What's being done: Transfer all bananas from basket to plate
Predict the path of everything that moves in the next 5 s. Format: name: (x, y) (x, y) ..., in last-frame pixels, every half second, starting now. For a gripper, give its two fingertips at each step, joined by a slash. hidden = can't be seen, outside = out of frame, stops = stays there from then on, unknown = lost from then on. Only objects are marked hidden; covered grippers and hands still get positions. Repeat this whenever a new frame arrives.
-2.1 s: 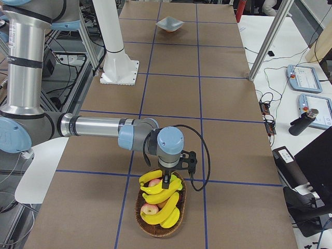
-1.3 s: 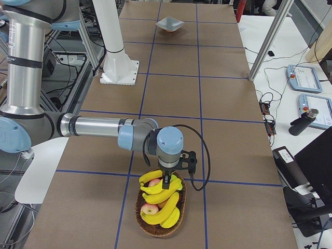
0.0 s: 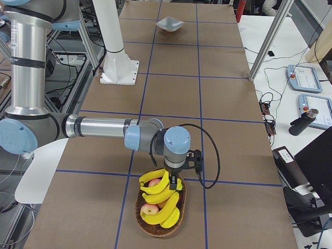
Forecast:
robot's right gripper: (172, 165)/(172, 185) (172, 174)/(174, 195) (170, 187)/(172, 208) (165, 200)/(171, 221) (158, 207)/(164, 228) (152, 207)/(156, 229) (150, 206)/(155, 227) (151, 207)/(155, 225) (152, 211)/(154, 222) (153, 211)/(155, 221) (158, 213)/(160, 223)

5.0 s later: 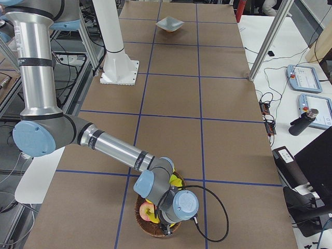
yellow banana: (163, 213) (181, 200) (200, 175) (214, 124) (200, 89) (188, 65) (181, 56) (179, 55) (178, 53) stops
robot's left gripper: outside outside outside (202, 0)/(202, 4) (204, 8)/(204, 10) (201, 22)/(203, 20) (191, 34)/(194, 30) (181, 45)/(184, 40) (179, 48)/(182, 44) (179, 52)/(182, 48) (179, 55)/(182, 51)
robot's right gripper: (157, 212)/(160, 223) (166, 214)/(168, 225) (201, 173)/(203, 182) (210, 123)/(212, 131) (195, 85)/(195, 91) (180, 63)/(179, 68) (172, 54)/(170, 59) (168, 52)/(167, 57) (167, 52)/(165, 58) stops

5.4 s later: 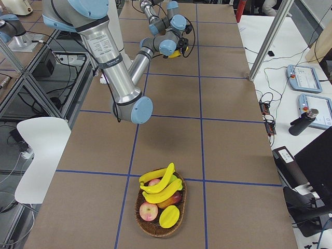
yellow banana: (176, 53) (175, 53) (175, 53) (175, 54) (175, 54) (178, 48) (181, 40) (181, 26) (175, 20) stops
robot's left gripper: (179, 57)/(181, 54) (178, 57)/(180, 55) (178, 57)/(180, 55) (178, 57)/(180, 56) (178, 58)/(180, 56) (180, 58)/(181, 57) (188, 47)/(190, 47) (187, 28)/(188, 29) (179, 20)/(179, 22) stops
robot's right gripper: (165, 52)/(164, 57) (165, 52)/(164, 57) (164, 52)/(163, 57) (165, 51)/(163, 58) (167, 47)/(164, 58) (173, 45)/(169, 57) (184, 51)/(180, 64) (188, 78)/(186, 92) (185, 95)/(184, 109) stops

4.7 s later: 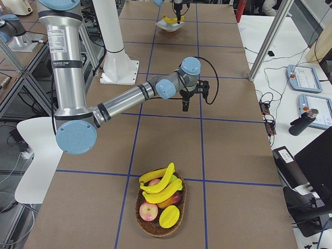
robot's left gripper: (177, 21)/(177, 24) (176, 20)/(177, 24) (178, 16)/(179, 21) (185, 11)/(185, 17) (189, 10)/(189, 16) stops
robot's right gripper: (185, 96)/(184, 110) (185, 96)/(184, 110) (185, 99)/(185, 113) (187, 121)/(188, 135) (186, 152)/(191, 168) (178, 162)/(185, 178) (171, 167)/(182, 181) (162, 171)/(171, 187) (158, 175)/(165, 189) (156, 177)/(163, 191) (154, 180)/(160, 193)

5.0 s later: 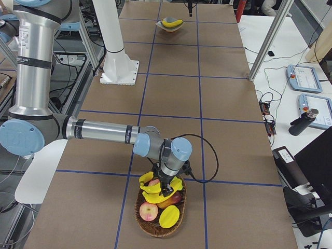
yellow banana: (160, 183) (160, 183) (160, 183) (160, 183) (160, 183) (160, 183) (160, 183) (160, 184) (159, 184) (165, 172) (178, 151)
robot's right gripper: (154, 179)/(161, 194) (154, 181)/(159, 192) (154, 181)/(159, 192) (153, 182)/(158, 192) (153, 183)/(158, 193) (153, 184)/(157, 192) (154, 184)/(157, 191) (155, 185)/(158, 191) (155, 186)/(158, 193) (155, 178)/(158, 185) (173, 153)/(177, 160)

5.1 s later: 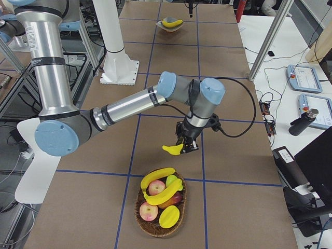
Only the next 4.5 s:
yellow banana: (181, 146) (185, 117) (190, 88) (188, 70) (184, 60) (180, 57) (178, 55) stops
robot's left gripper: (190, 12)/(190, 17) (193, 12)/(193, 17) (196, 21)/(197, 25) (193, 30)/(196, 32) (189, 34)/(192, 33) (183, 41)/(186, 37) (178, 47)/(181, 43) (179, 51)/(181, 45) (182, 53)/(184, 46) (183, 56)/(185, 49)
robot's right gripper: (178, 144)/(182, 151) (189, 110)/(191, 117) (188, 84)/(190, 89) (184, 69)/(184, 74) (176, 58)/(176, 63) (171, 56)/(171, 61) stops

